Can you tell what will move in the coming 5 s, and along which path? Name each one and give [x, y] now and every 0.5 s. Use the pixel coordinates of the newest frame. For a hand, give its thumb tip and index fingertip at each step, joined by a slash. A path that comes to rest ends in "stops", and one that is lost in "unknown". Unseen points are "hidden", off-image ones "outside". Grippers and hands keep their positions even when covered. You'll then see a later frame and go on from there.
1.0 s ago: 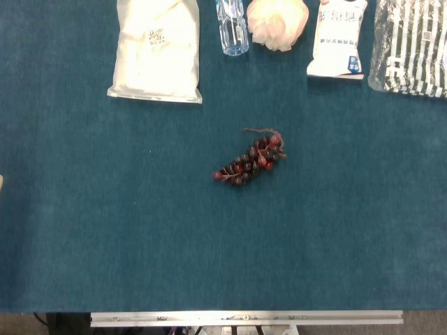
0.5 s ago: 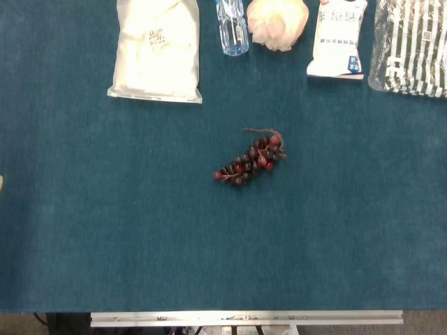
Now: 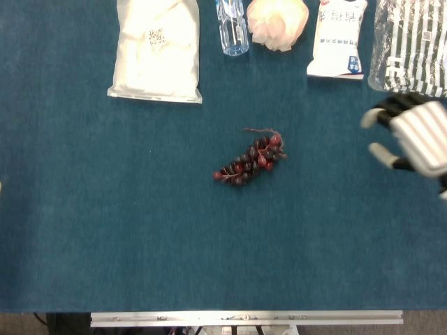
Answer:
five-fingered robot hand: [372, 147]/[364, 125] [291, 153]/[280, 140] [262, 153]/[252, 142] [253, 155]/[248, 149] [253, 156]/[240, 145] [257, 155]/[239, 140] [253, 156]/[242, 146] [249, 156]/[245, 151] [256, 154]/[235, 132] [318, 141]/[291, 98] [431, 137]/[427, 80]

